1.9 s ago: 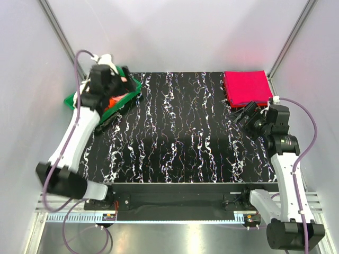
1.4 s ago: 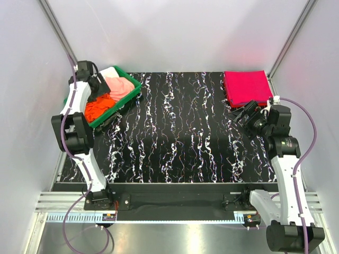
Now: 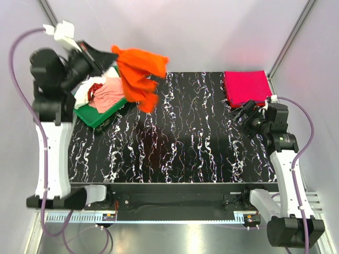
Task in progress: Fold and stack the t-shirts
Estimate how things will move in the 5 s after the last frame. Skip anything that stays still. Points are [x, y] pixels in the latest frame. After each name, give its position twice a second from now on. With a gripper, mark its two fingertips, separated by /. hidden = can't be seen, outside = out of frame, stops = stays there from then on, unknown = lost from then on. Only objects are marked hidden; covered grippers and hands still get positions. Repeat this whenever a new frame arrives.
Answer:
orange t-shirt: [139, 77] [162, 106] [173, 131] [176, 136] [176, 136] [175, 133] [166, 138] [165, 139] [165, 139] [165, 139] [167, 135]
robot's left gripper: [118, 54]/[118, 54] [142, 139]/[150, 137] [182, 143]/[191, 147] [200, 129]/[209, 132] [203, 133]/[203, 133] [176, 112]/[176, 112] [131, 130]/[131, 130] [130, 133]/[130, 133] [131, 136]/[131, 136] stops
robot's right gripper: [226, 115]/[236, 126] [229, 123]/[239, 135] [214, 132]/[223, 142] [226, 130]/[235, 139] [228, 128]/[237, 138] [217, 129]/[226, 139] [204, 132]/[212, 140] [200, 123]/[205, 129] [198, 124]/[202, 129] [198, 127]/[202, 132] [203, 131]/[203, 131]

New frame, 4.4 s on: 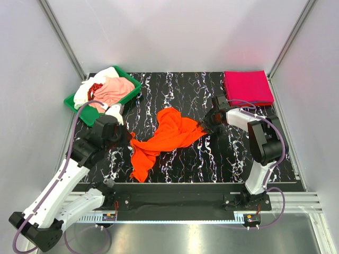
orange t-shirt: [165, 139] [165, 139] [183, 112] [202, 85] [186, 119] [177, 128] [177, 129] [176, 130] [176, 130] [177, 133] [184, 143]
robot's left gripper: [131, 136]/[131, 136] [132, 136]/[132, 136] [135, 110]/[135, 110] [125, 68]/[125, 68] [134, 152]/[134, 152] [121, 146]/[121, 146] [114, 140]/[114, 140] [115, 141]/[115, 141] [108, 133]/[114, 128] [138, 128]/[142, 126] [153, 148]/[156, 147]
robot's right gripper: [198, 126]/[202, 131] [202, 131]/[202, 132] [213, 100]/[213, 100] [255, 55]/[255, 55] [226, 145]/[226, 145] [222, 143]/[225, 147] [223, 154]/[226, 157] [222, 136]/[225, 140] [210, 109]/[215, 112] [208, 124]/[211, 126] [216, 145]/[220, 147]

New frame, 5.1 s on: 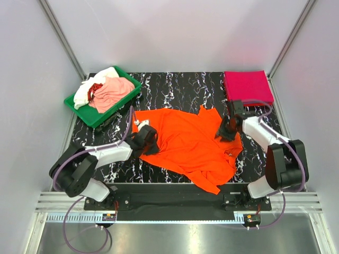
orange t-shirt: [186, 146] [185, 147] [185, 147] [185, 147] [185, 147] [185, 146] [182, 127] [182, 101] [189, 103] [193, 127] [176, 143]
robot's left gripper: [156, 151]/[158, 150] [129, 109]/[138, 105] [122, 116]/[131, 112] [126, 116]/[134, 113] [130, 116]/[136, 114] [136, 114]/[137, 114] [136, 92]/[136, 92] [103, 43]/[103, 43] [76, 59]/[76, 59] [87, 63]/[87, 63] [114, 94]/[114, 94]
robot's right gripper: [216, 138]/[220, 141] [217, 103]/[221, 104] [213, 108]/[217, 109] [216, 109]/[216, 109] [216, 109]/[216, 109] [217, 106]/[217, 106] [223, 89]/[223, 89] [261, 29]/[261, 29] [299, 58]/[299, 58] [294, 29]/[294, 29] [222, 76]/[222, 76]

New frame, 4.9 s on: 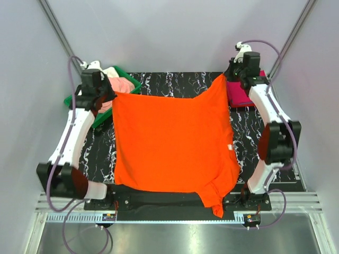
orange t-shirt: [176, 144] [172, 135] [170, 133] [169, 136] [169, 141] [169, 142] [169, 144] stops
robot's left gripper: [113, 92]/[113, 92] [110, 105]/[110, 105] [111, 95]/[111, 95] [107, 95]/[107, 95] [108, 105]/[108, 105] [111, 120]/[111, 120] [109, 122]/[109, 122] [109, 124]/[109, 124] [106, 126]/[112, 123] [138, 116]/[144, 114] [140, 122]/[147, 119]
robot's right gripper: [226, 73]/[226, 73] [214, 71]/[214, 71] [215, 79]/[215, 79] [219, 83]/[219, 83] [219, 101]/[219, 101] [217, 124]/[217, 124] [220, 126]/[220, 126] [217, 138]/[217, 138] [218, 138]/[220, 140] [194, 120]/[199, 121] [191, 125]/[196, 125]

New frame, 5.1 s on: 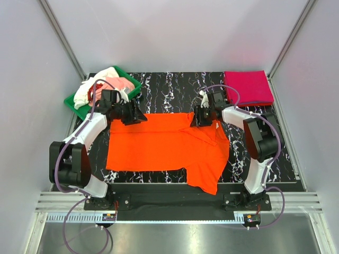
robot's left gripper: [141, 121]/[147, 119] [141, 121]/[147, 119] [141, 118]/[148, 115] [145, 119]/[151, 116] [145, 118]/[152, 116] [146, 117]/[152, 114] [148, 110]/[156, 107] [178, 127]/[184, 126] [183, 133]/[189, 133] [184, 138]/[191, 138] [189, 137]/[189, 137]
robot's right gripper: [191, 126]/[196, 126] [187, 136]/[190, 136] [196, 126]/[201, 127] [214, 103]/[218, 104] [213, 105]/[215, 105] [224, 107]/[224, 107] [224, 100]/[227, 101] [216, 132]/[218, 134] [214, 138]/[216, 141] [214, 141]/[217, 144] [215, 141]/[215, 141]

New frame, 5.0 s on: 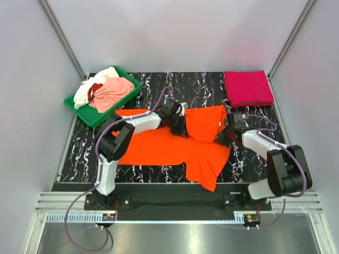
robot's left gripper: [189, 137]/[189, 137] [186, 138]/[186, 138] [183, 137]/[183, 137] [184, 132]/[189, 132] [185, 138]/[190, 138] [188, 138]/[188, 138] [183, 138]/[185, 138] [155, 134]/[162, 134] [118, 149]/[127, 141] [110, 161]/[118, 151] [107, 160]/[115, 149]
robot's right gripper: [215, 141]/[215, 141] [210, 142]/[210, 142] [214, 147]/[214, 147] [213, 145]/[215, 147] [214, 140]/[216, 143] [215, 140]/[217, 143] [214, 144]/[217, 146] [214, 156]/[216, 158] [219, 155]/[222, 159] [229, 155]/[231, 158] [229, 157]/[229, 157]

